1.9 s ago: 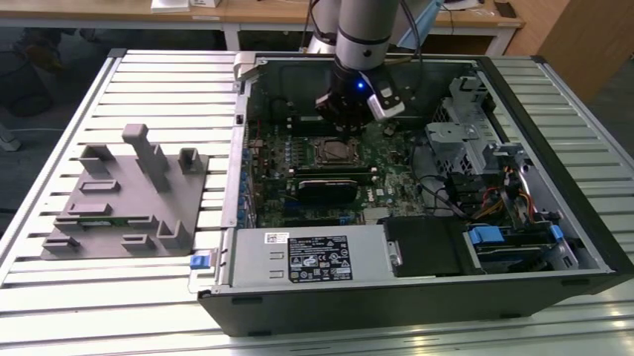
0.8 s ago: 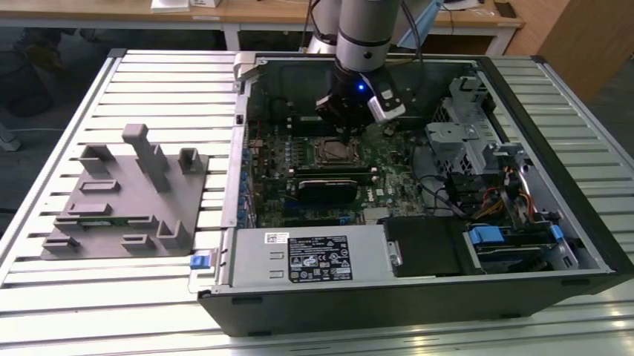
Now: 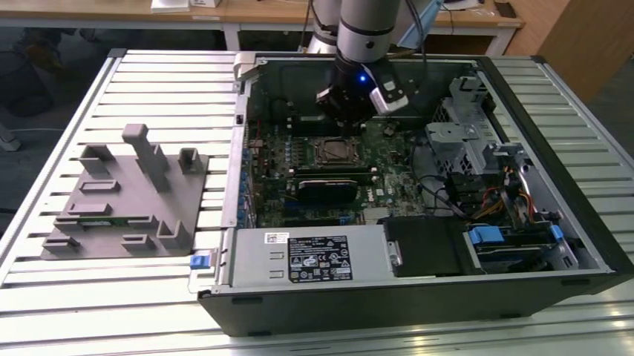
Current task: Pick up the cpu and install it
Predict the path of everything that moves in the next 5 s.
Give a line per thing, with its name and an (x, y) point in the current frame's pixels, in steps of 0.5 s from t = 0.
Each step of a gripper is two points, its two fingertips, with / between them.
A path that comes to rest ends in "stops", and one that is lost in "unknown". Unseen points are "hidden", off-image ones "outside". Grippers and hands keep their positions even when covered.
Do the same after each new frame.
gripper: (345, 136)/(344, 136) (345, 137)/(345, 137) (345, 139)/(345, 139) (346, 142)/(346, 142) (346, 143)/(346, 143) (347, 141)/(346, 141) (347, 142)/(347, 142) (348, 146)/(347, 146) (348, 150)/(348, 150) stops

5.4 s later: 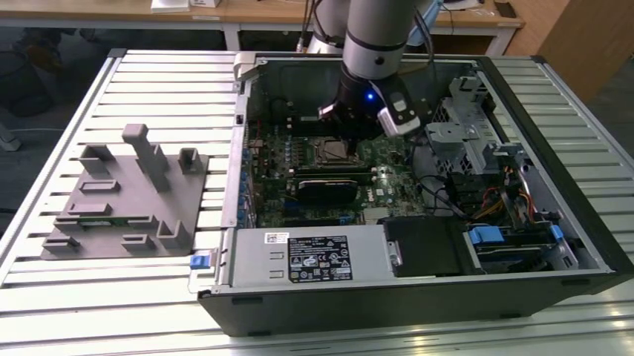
gripper: (349, 155)/(348, 155) (349, 156)/(349, 156) (349, 157)/(349, 157) (349, 159)/(349, 159) (342, 162)/(342, 162) (332, 163)/(331, 163) (328, 164)/(327, 164) (327, 166)/(327, 166) stops

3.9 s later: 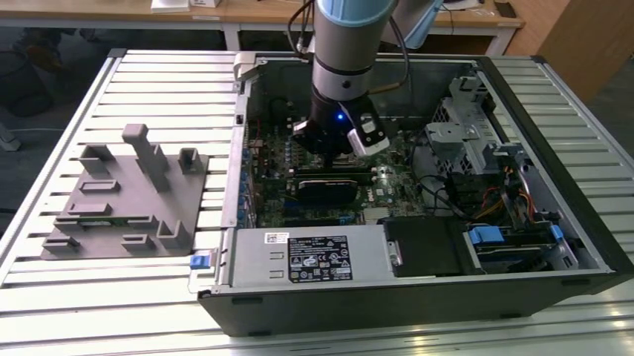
gripper: (327, 168)/(327, 168) (326, 167)/(326, 167) (324, 168)/(324, 168) (322, 168)/(322, 168) (318, 167)/(318, 167) (315, 167)/(315, 167) stops

